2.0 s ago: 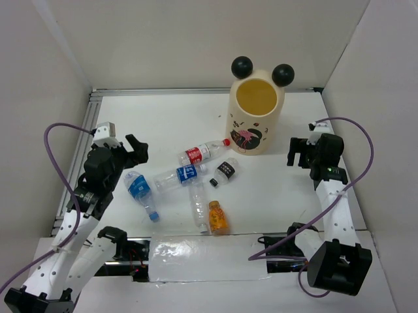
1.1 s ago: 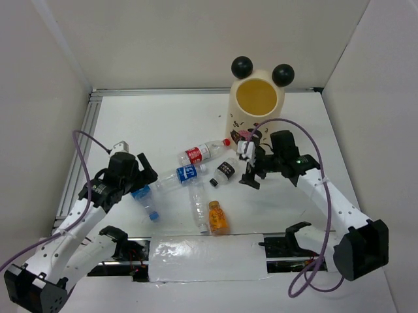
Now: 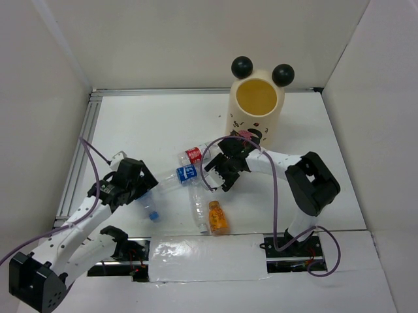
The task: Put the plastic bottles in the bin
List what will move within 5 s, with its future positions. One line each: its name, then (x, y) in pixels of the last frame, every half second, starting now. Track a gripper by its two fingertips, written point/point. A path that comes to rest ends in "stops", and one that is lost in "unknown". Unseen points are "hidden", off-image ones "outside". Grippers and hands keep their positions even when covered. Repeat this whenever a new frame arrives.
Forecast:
small black-label bottle: (225, 172) (220, 156) (223, 119) (246, 97) (251, 97) hidden hidden hidden hidden hidden hidden
blue-label bottle with blue cap: (142, 194) (144, 194) (144, 194) (144, 194) (144, 194) (143, 194) (145, 184) (151, 164) (216, 89) (264, 73) (261, 104)
robot's left gripper: (137, 193)/(155, 181) (137, 198)/(155, 186) (136, 200)/(154, 187) (136, 202)/(154, 190) (136, 204)/(154, 192) (130, 195)/(148, 182) (129, 193)/(146, 184) (148, 161)/(150, 160) (227, 75)/(229, 75) (267, 65)/(269, 66) (253, 69)/(277, 79)
robot's right gripper: (224, 179)/(213, 166) (214, 174)/(205, 160) (215, 121)/(215, 101) (237, 104)/(241, 86) (246, 106)/(252, 81) (245, 120)/(252, 93) (246, 133)/(253, 108) (254, 125)/(254, 122) (259, 154)/(259, 154) (264, 165)/(264, 165) (262, 176)/(270, 154)

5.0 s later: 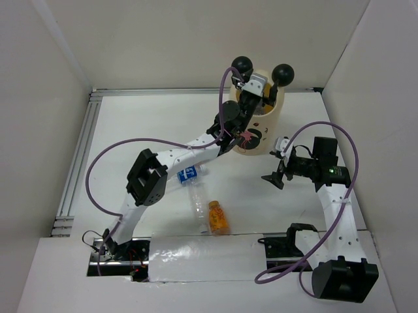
red-label bottle: hidden (203, 152) (203, 152) (203, 152) (194, 149) (182, 141) (205, 82) (229, 86) (250, 97) stops
clear unlabelled bottle: (199, 206) (199, 206) (199, 206) (199, 206) (199, 206) (199, 206) (199, 206) (199, 206) (198, 206) (196, 207) (190, 213)
robot's left gripper: (253, 69)/(277, 79) (207, 86)/(220, 89) (137, 175)/(157, 170) (137, 188)/(155, 180) (133, 193)/(151, 183) (137, 190)/(155, 181) (146, 185)/(165, 179) (149, 182)/(169, 176) (174, 157)/(193, 167) (188, 164)/(199, 178) (187, 172)/(194, 181)
robot's right gripper: (262, 176)/(270, 154) (243, 185)/(241, 167) (213, 166)/(206, 146) (205, 161)/(194, 145) (191, 160)/(182, 152) (171, 148)/(166, 135) (197, 84)/(196, 65) (241, 84)/(243, 67) (249, 100)/(250, 74) (261, 133)/(266, 106) (261, 143)/(267, 117)

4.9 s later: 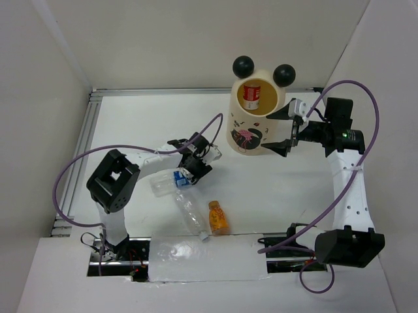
blue-label bottle with white cap: (175, 181) (189, 137) (232, 93) (257, 87) (264, 90) (260, 103) (253, 112) stops
clear unlabelled bottle: (191, 213) (189, 213) (194, 211) (198, 210) (199, 209) (199, 209) (199, 209) (199, 209) (199, 209) (199, 210) (189, 192)
robot's left gripper: (187, 172)/(195, 182) (197, 133)/(207, 142) (234, 64)/(245, 76) (260, 72)/(269, 79) (264, 69)/(274, 74) (262, 75)/(279, 85) (186, 97)/(208, 104) (166, 192)/(187, 189) (158, 205)/(176, 200) (156, 205)/(175, 201) (171, 203)/(186, 206)
robot's right gripper: (261, 143)/(266, 117) (263, 141)/(264, 139) (263, 163)/(264, 160) (265, 171)/(265, 169) (265, 174)/(266, 169) (263, 183)/(269, 161) (248, 184)/(248, 182) (212, 184)/(222, 171) (196, 189)/(212, 185) (189, 193)/(204, 191) (181, 183)/(190, 179)

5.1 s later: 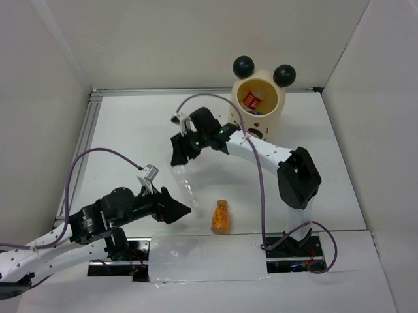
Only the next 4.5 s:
red-label bottle: (253, 100) hidden (256, 99) (260, 97) (253, 98) (245, 102) (242, 102) (242, 102) hidden hidden
blue-label bottle with white cap: (253, 112) hidden (257, 110) (262, 107) hidden (252, 114) hidden (250, 113) hidden hidden
clear unlabelled bottle: (184, 182) (211, 104) (240, 82) (257, 75) (259, 83) (251, 98) (259, 107) (264, 108) (266, 108) hidden
small orange bottle: (221, 218) (221, 218) (221, 218) (221, 218) (221, 218) (221, 218) (223, 211) (233, 174) (254, 94) (247, 93)
cream bin with black ball ears: (256, 112) (257, 112) (259, 109) (263, 106) (261, 108) (254, 113) stops
robot's left gripper: (179, 202)/(191, 208) (195, 204)/(208, 213) (201, 202)/(215, 210) (201, 202)/(217, 208) (203, 198)/(219, 205) (210, 202)/(227, 209) (218, 207)/(232, 215) (229, 174)/(245, 184) (247, 83)/(268, 91) (240, 82)/(261, 90)
robot's right gripper: (172, 163)/(180, 156) (212, 78)/(220, 65) (236, 74)/(244, 60) (254, 59)/(264, 45) (257, 76)/(267, 66) (241, 89)/(249, 77) (241, 94)/(252, 73) (277, 87)/(292, 74) (284, 122)/(286, 121) (281, 133)/(286, 130)

